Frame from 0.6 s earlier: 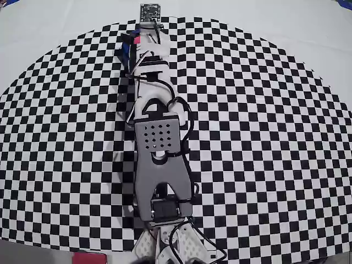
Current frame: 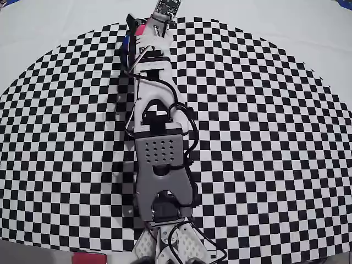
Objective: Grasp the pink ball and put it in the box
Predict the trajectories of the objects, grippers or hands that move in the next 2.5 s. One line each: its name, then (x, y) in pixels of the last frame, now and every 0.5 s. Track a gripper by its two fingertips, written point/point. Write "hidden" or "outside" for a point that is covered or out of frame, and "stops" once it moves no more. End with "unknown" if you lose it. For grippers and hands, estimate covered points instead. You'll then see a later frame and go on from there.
gripper: (155, 2)/outside (172, 3)/(172, 3) (178, 81)/(178, 80) (175, 108)/(175, 108) (175, 117)/(175, 117) (175, 117)/(175, 117)

